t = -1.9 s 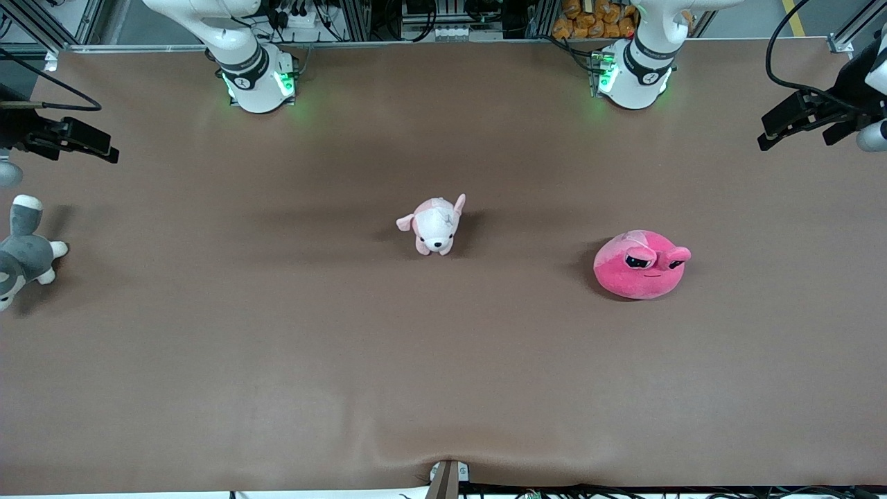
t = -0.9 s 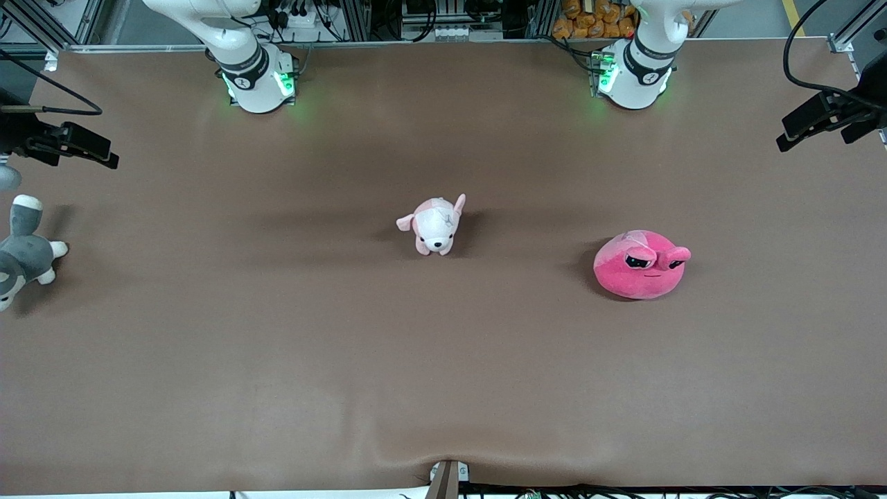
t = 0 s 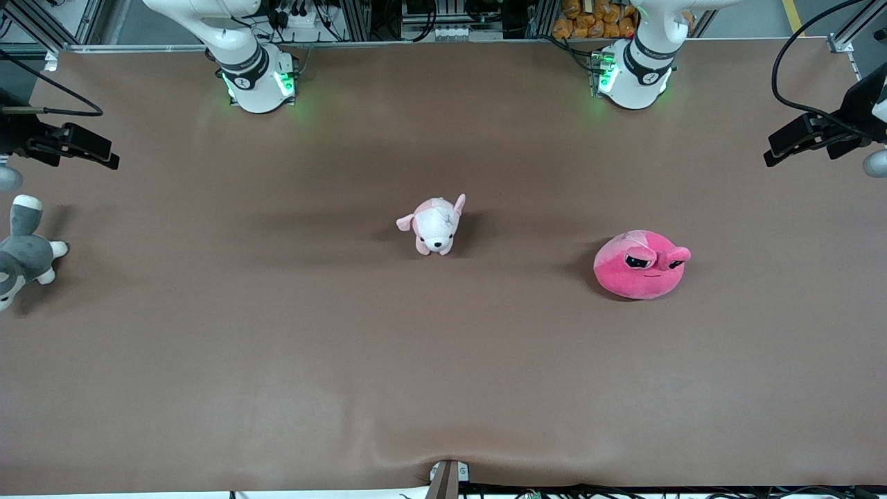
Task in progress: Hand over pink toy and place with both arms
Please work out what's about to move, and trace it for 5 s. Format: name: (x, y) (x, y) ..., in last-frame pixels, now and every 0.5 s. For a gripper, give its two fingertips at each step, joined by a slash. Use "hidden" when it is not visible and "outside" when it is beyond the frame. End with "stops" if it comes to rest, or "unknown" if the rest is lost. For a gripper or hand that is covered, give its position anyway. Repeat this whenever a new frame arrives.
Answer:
robot's left gripper: (771, 164)/(831, 155) (771, 164)/(831, 155) (772, 164)/(831, 155) (772, 167)/(830, 158) (779, 167)/(838, 157) (779, 166)/(837, 156) (774, 170)/(832, 160) (773, 172)/(830, 161) (764, 182)/(813, 160) (748, 192)/(784, 158) (737, 207)/(756, 164)

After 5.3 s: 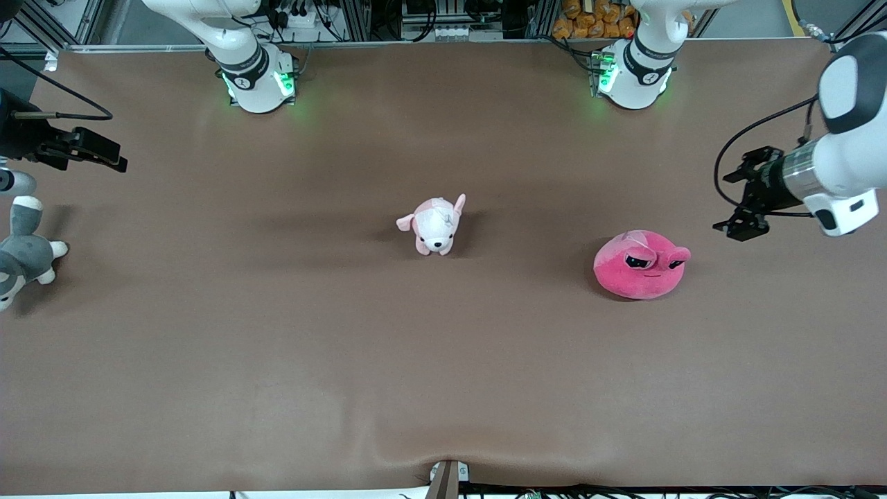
round pink plush toy: (640, 265) (640, 265) (640, 265) (640, 265) (640, 267) (623, 268) (560, 247) (515, 223) (474, 206) (441, 209) (411, 210)
robot's left gripper: (721, 223)/(731, 179) (706, 232)/(705, 188) (690, 246)/(684, 202) (683, 266)/(674, 225) (672, 265)/(667, 243) (643, 255)/(642, 249) (587, 230)/(586, 224) (530, 196)/(528, 190) (476, 168)/(475, 162) (428, 160)/(427, 154) (418, 182)/(417, 176)
robot's right gripper: (69, 165)/(123, 166) (69, 166)/(123, 168) (71, 167)/(126, 169) (79, 174)/(133, 175) (79, 174)/(133, 175) (78, 174)/(132, 175) (78, 174)/(132, 175) (108, 170)/(153, 183) (157, 161)/(195, 184) (220, 147)/(250, 180) (281, 137)/(303, 180)

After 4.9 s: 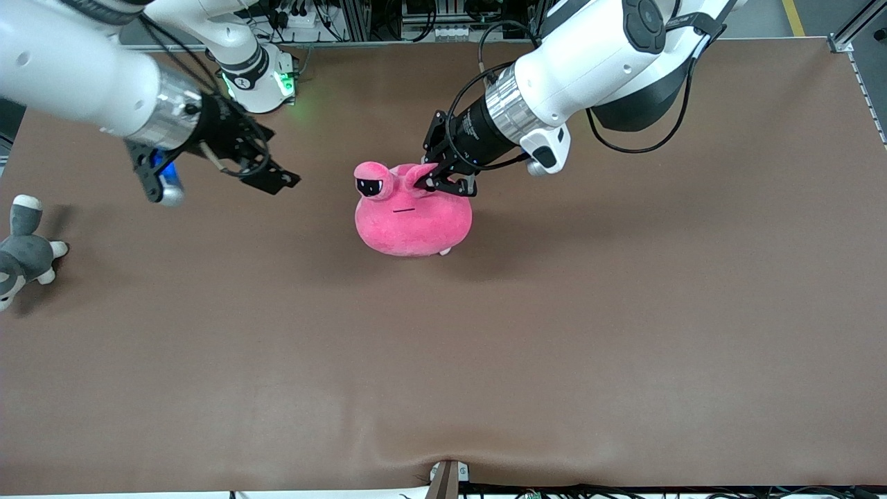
round pink plush toy: (412, 211) (406, 207) (406, 207) (406, 206) (394, 207) (347, 222) (262, 243) (206, 252) (207, 254) (212, 255) (214, 257)
robot's left gripper: (418, 182)/(417, 175) (415, 178)/(413, 172) (414, 178)/(413, 172) (414, 178)/(412, 172) (417, 185)/(412, 166) (483, 210)/(468, 158) (637, 255)/(634, 204) (730, 247)/(763, 215) (764, 234)/(818, 219) (790, 191)/(860, 186) (784, 144)/(853, 140)
robot's right gripper: (273, 138)/(297, 180) (328, 147)/(343, 192) (357, 154)/(372, 199) (367, 165)/(376, 192) (374, 177)/(377, 184) (337, 197)/(339, 204) (216, 223)/(218, 229) (166, 243)/(168, 249) (171, 243)/(173, 248) (173, 242)/(175, 246) (166, 235)/(176, 258)

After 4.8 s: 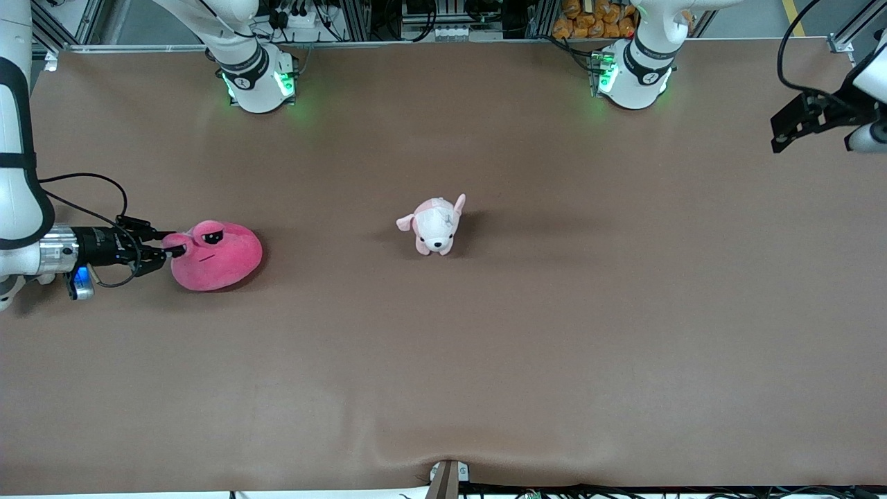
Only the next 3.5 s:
robot's left gripper: (779, 152)/(848, 148) (783, 145)/(851, 140) (794, 139)/(860, 133) (796, 137)/(864, 131) (789, 135)/(856, 130) (778, 136)/(842, 130) (767, 136)/(830, 132) (765, 136)/(829, 132)
robot's right gripper: (175, 236)/(181, 250) (138, 234)/(156, 264) (124, 228)/(158, 244) (94, 209)/(136, 212) (71, 196)/(122, 191) (62, 164)/(116, 166) (58, 153)/(113, 157) (57, 154)/(112, 156)

